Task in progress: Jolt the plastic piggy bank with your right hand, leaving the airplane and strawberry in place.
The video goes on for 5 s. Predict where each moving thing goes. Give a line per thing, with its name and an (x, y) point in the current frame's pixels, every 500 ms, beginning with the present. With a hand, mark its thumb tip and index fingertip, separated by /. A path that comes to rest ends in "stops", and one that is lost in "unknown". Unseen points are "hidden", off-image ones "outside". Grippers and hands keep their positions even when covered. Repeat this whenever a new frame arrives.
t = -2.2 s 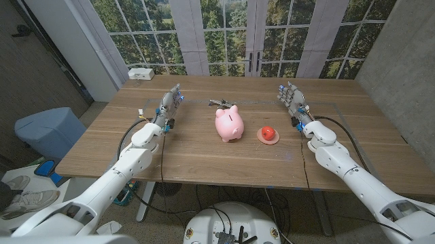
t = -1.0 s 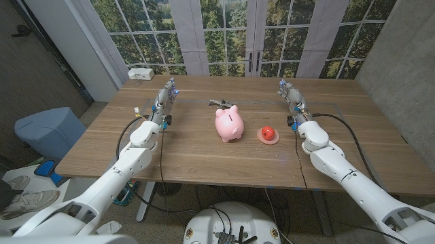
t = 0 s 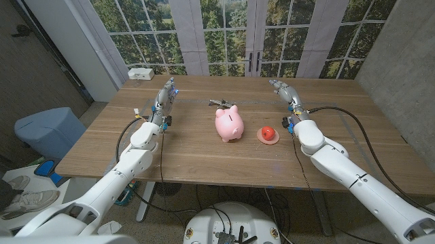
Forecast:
left robot hand: (173, 78)/(177, 91) (172, 78)/(176, 91) (171, 77)/(176, 91) (171, 78)/(175, 91) (170, 78)/(175, 91) (169, 79)/(174, 91) (167, 79)/(173, 92) (165, 80)/(171, 92) (163, 81)/(169, 94) (159, 82)/(166, 95) (155, 83)/(164, 96)
right robot hand: (269, 81)/(274, 81) (265, 84)/(271, 83) (261, 88)/(268, 86) (256, 94)/(265, 89) (249, 98)/(262, 92) (241, 104)/(259, 96) (232, 110)/(252, 101) (224, 119)/(245, 108) (219, 119)/(237, 108) (215, 120)/(231, 108) (214, 122)/(226, 106)

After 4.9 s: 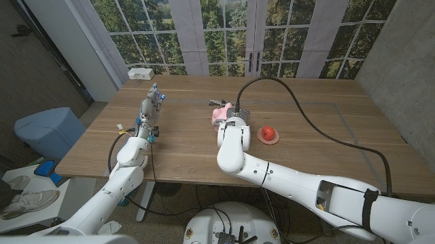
pink plastic piggy bank: (226, 121) (222, 119) (222, 119) (222, 119) (222, 119) (222, 112) (226, 104) (231, 98) (237, 93) (244, 87) (254, 78)
right robot hand: (215, 122)/(227, 106) (213, 123)/(224, 106) (211, 125)/(224, 106) (210, 125)/(224, 106) (209, 125)/(224, 106) (210, 118)/(226, 100) (213, 110)/(232, 92) (219, 103)/(240, 87) (225, 96)/(247, 83) (232, 88)/(256, 78) (244, 78)/(269, 73)

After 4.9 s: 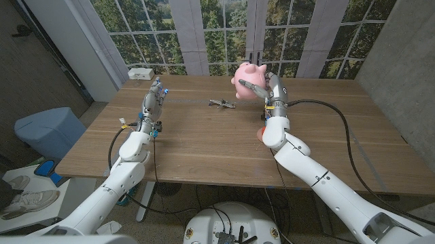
pink plastic piggy bank: (249, 81) (272, 68) (283, 66) (272, 72) (261, 78) (251, 83) (249, 86) (253, 82) (266, 71) (278, 64) (276, 65)
right robot hand: (239, 81)/(264, 74) (262, 68)/(290, 68) (274, 65)/(302, 68) (263, 71)/(291, 70) (253, 77)/(279, 72) (243, 83)/(268, 75) (242, 86)/(266, 76) (245, 82)/(271, 73) (256, 72)/(285, 66) (266, 65)/(298, 64) (264, 67)/(295, 65)

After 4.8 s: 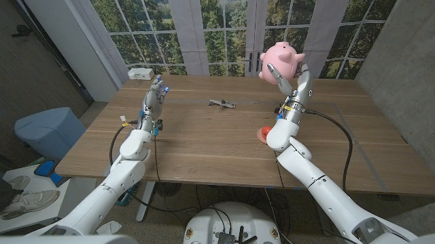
pink plastic piggy bank: (281, 63) (268, 69) (256, 77) (248, 84) (251, 83) (261, 76) (270, 69) (269, 70) (261, 77) (253, 84) (254, 81)
right robot hand: (268, 64)/(300, 64) (258, 71)/(287, 65) (247, 78)/(274, 68) (241, 84)/(264, 73) (243, 83)/(268, 73) (252, 77)/(279, 69) (260, 70)/(290, 66) (259, 72)/(289, 67) (252, 78)/(280, 70) (245, 84)/(270, 74) (246, 83)/(272, 72)

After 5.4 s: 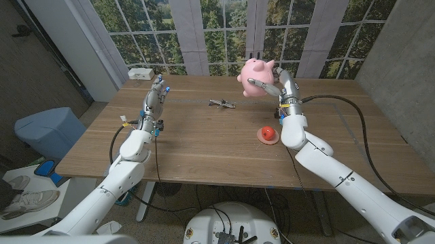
pink plastic piggy bank: (257, 77) (269, 68) (273, 66) (264, 73) (257, 80) (254, 84) (260, 80) (271, 70) (275, 69) (267, 74) (259, 84)
right robot hand: (248, 80)/(275, 70) (259, 71)/(289, 65) (263, 69)/(293, 64) (256, 75)/(284, 68) (249, 81)/(275, 72) (247, 85)/(272, 75) (251, 80)/(278, 72) (261, 72)/(291, 68) (265, 70)/(295, 67) (259, 76)/(286, 70) (252, 84)/(277, 76)

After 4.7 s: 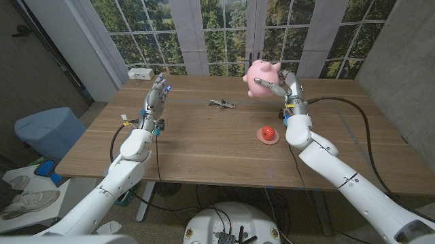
pink plastic piggy bank: (262, 79) (256, 87) (263, 81) (272, 74) (282, 69) (277, 72) (263, 81) (256, 87) (260, 81) (271, 71) (274, 68)
right robot hand: (255, 79)/(281, 73) (249, 87)/(274, 78) (255, 81)/(281, 74) (262, 74)/(291, 70) (271, 69)/(301, 70) (268, 72)/(296, 71) (256, 81)/(282, 75) (249, 86)/(273, 78) (252, 81)/(278, 74) (262, 72)/(290, 68) (264, 70)/(294, 67)

